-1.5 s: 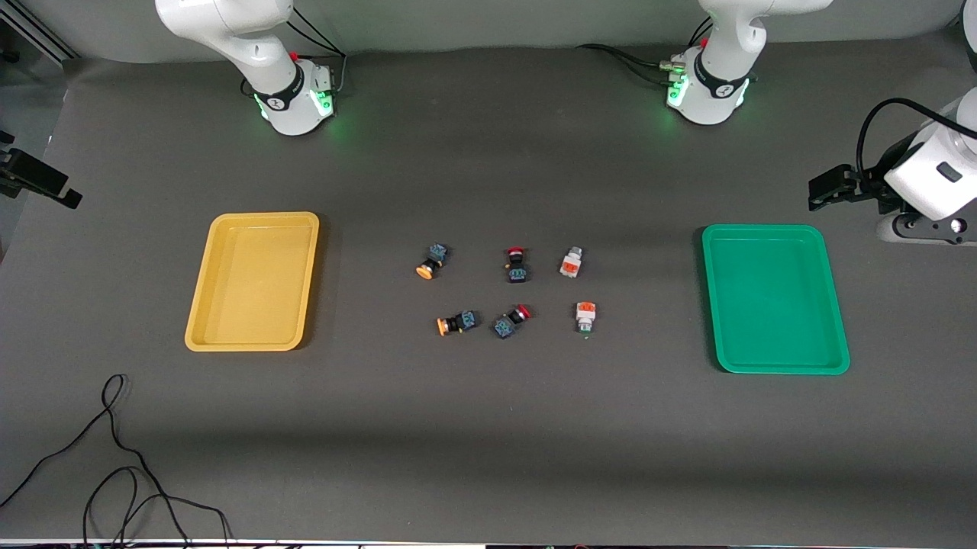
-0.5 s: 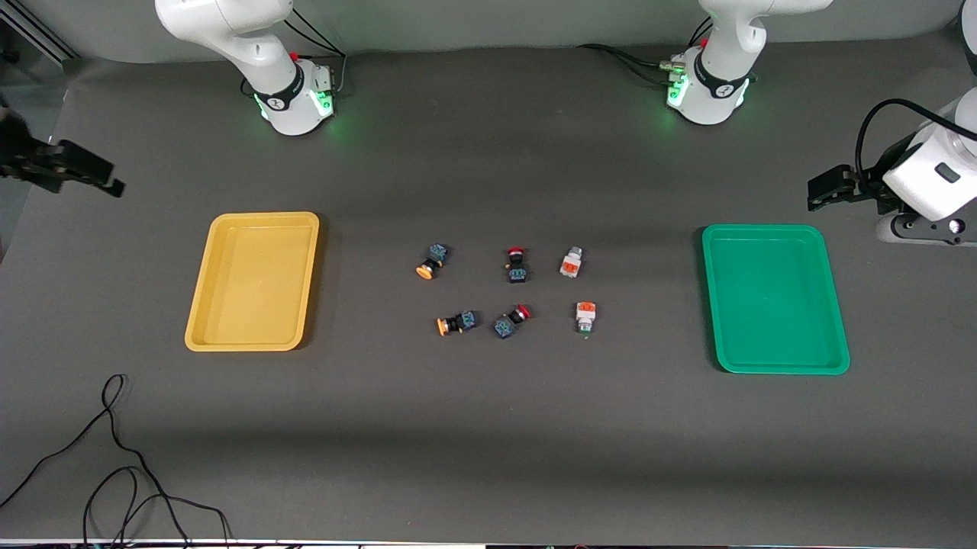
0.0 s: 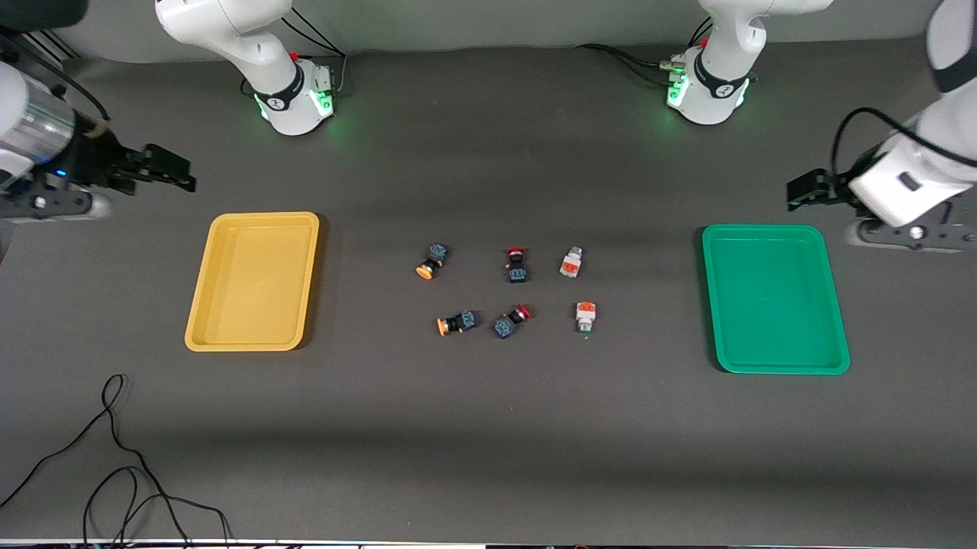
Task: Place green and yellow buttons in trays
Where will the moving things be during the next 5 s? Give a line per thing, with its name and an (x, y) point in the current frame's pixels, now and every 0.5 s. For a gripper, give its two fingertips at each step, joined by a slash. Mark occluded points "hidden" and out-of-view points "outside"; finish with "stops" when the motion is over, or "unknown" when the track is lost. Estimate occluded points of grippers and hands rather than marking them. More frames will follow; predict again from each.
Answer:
yellow button with black body: (432, 261) (432, 261) (432, 261) (432, 261) (432, 261) (431, 261) (428, 264) (391, 285) (299, 309) (249, 301) (248, 295)
green button with white-orange body: (571, 262) (571, 262) (571, 262) (571, 262) (571, 262) hidden hidden (577, 271) hidden (663, 270) (780, 286)
robot's left gripper: (793, 206)/(855, 210) (686, 205)/(744, 205) (584, 186)/(636, 185) (572, 204)/(621, 202) (558, 238)/(600, 238) (554, 257)/(593, 259) (554, 259)/(591, 262) (563, 264)/(580, 265) (575, 279)/(593, 276) (646, 275)/(667, 269) (777, 290)/(799, 287)
robot's right gripper: (137, 189)/(192, 186) (246, 219)/(297, 222) (341, 264)/(385, 275) (390, 270)/(427, 287) (407, 256)/(440, 274) (417, 253)/(448, 272) (429, 261)/(443, 270) (385, 278)/(401, 288) (296, 311)/(313, 320) (239, 302)/(256, 308) (246, 294)/(261, 300)

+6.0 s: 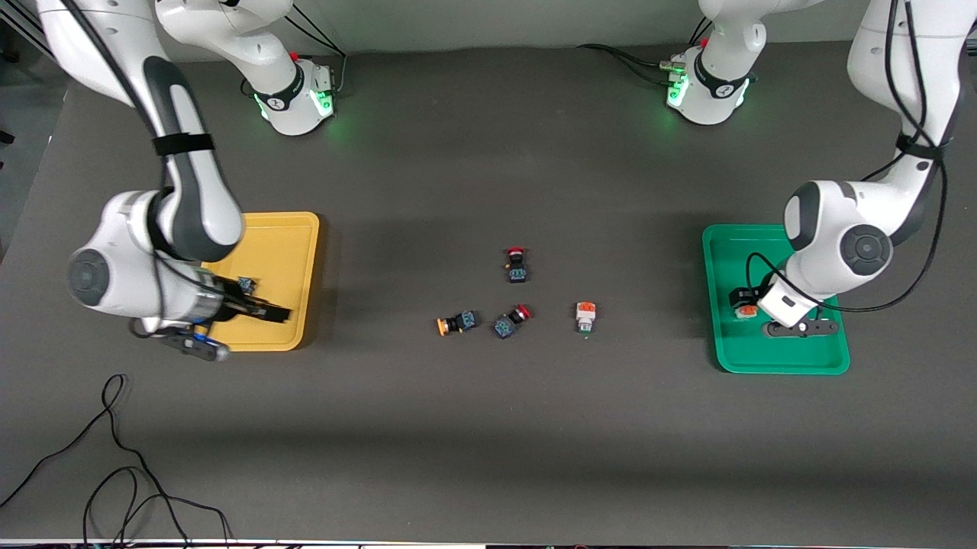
yellow button with black body: (456, 323) (456, 323) (456, 323) (456, 323) (456, 322) (450, 309) (445, 296) (444, 294) (444, 294) (444, 294) (435, 301)
green button with white-orange body: (586, 319) (586, 319) (586, 319) (586, 319) hidden hidden hidden hidden (759, 308) (832, 304) (808, 301)
robot's left gripper: (737, 305)/(767, 303) (789, 296)/(840, 291) (721, 298)/(771, 291) (593, 291)/(640, 282) (568, 306)/(611, 301) (562, 309)/(601, 309) (575, 314)/(593, 313) (601, 301)/(621, 297) (715, 294)/(736, 289) (823, 293)/(844, 290) (797, 294)/(816, 293)
robot's right gripper: (251, 301)/(287, 314) (366, 312)/(397, 336) (424, 296)/(447, 327) (433, 310)/(450, 342) (442, 327)/(449, 341) (409, 323)/(411, 326) (326, 299)/(327, 299) (363, 286)/(388, 302) (418, 283)/(456, 295) (426, 285)/(459, 296) (431, 296)/(444, 300)

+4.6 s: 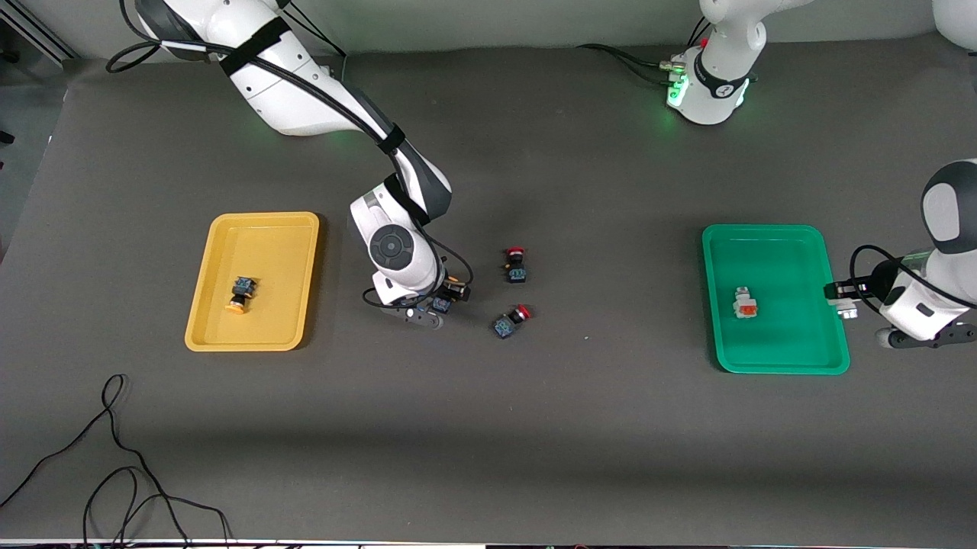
yellow button with black body: (444, 294) (431, 301) (331, 281) (276, 275) (267, 283) (270, 285) stops
green button with white-orange body: (844, 303) (803, 300) stops
robot's left gripper: (829, 292)/(850, 290) (792, 293)/(810, 292) (789, 295)/(822, 294) (850, 273)/(900, 270) (894, 226)/(951, 223) (849, 200)/(911, 204) (824, 200)/(888, 204) stops
robot's right gripper: (427, 286)/(458, 296) (426, 297)/(438, 302) (328, 274)/(343, 280) (273, 267)/(286, 272) (265, 276)/(279, 280) (238, 272)/(274, 283) (152, 251)/(194, 263) (122, 237)/(175, 245) (128, 217)/(178, 223) (119, 202)/(170, 207) (114, 205)/(167, 203)

